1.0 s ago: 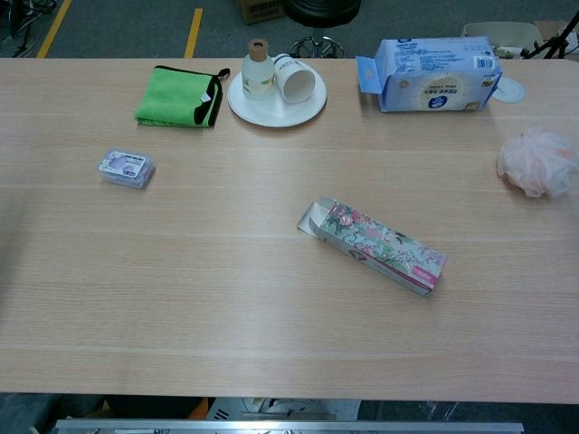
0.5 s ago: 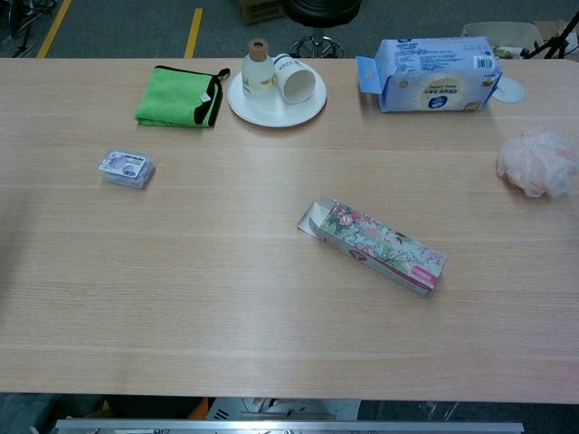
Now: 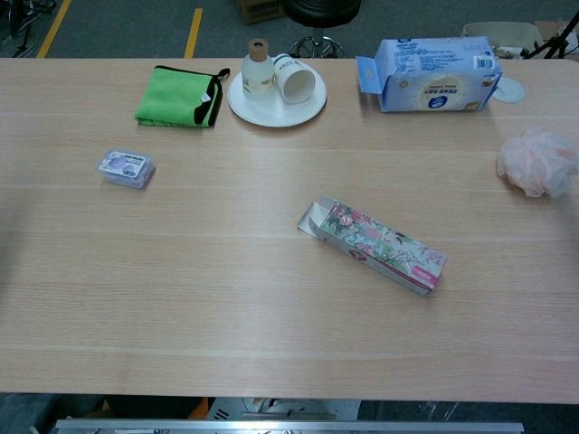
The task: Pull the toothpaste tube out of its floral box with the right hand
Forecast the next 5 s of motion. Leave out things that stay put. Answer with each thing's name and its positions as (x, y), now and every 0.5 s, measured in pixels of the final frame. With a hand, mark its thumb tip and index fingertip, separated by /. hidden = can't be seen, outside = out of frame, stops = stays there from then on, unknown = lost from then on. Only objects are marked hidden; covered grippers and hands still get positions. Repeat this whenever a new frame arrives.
right robot hand: outside (504, 221)/(500, 108) (440, 244)/(420, 142) (403, 262)/(379, 169) (384, 272)/(363, 183) (381, 275)/(363, 189) (381, 278)/(363, 194) (382, 279)/(365, 196) (381, 280)/(363, 203) (381, 274)/(365, 215) (384, 262)/(368, 211)

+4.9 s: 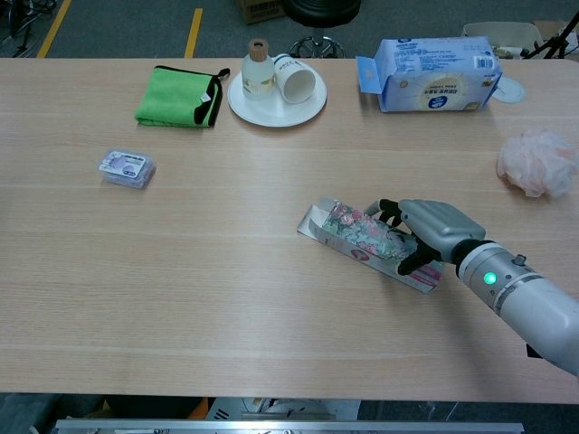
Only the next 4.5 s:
floral toothpaste box: (376, 245) (385, 227) (443, 200) (484, 202) (513, 199) (523, 179) (516, 178) (472, 226) stops
floral toothpaste tube: hidden hidden hidden hidden (436, 196) (389, 197) (357, 198) stops
right robot hand: (382, 266)/(365, 215) (391, 248)/(376, 195) (450, 219)/(429, 165) (491, 215)/(460, 169) (521, 208)/(484, 168) (534, 189)/(493, 148) (537, 191)/(490, 143) (531, 194)/(486, 95) (551, 147)/(539, 14) outside

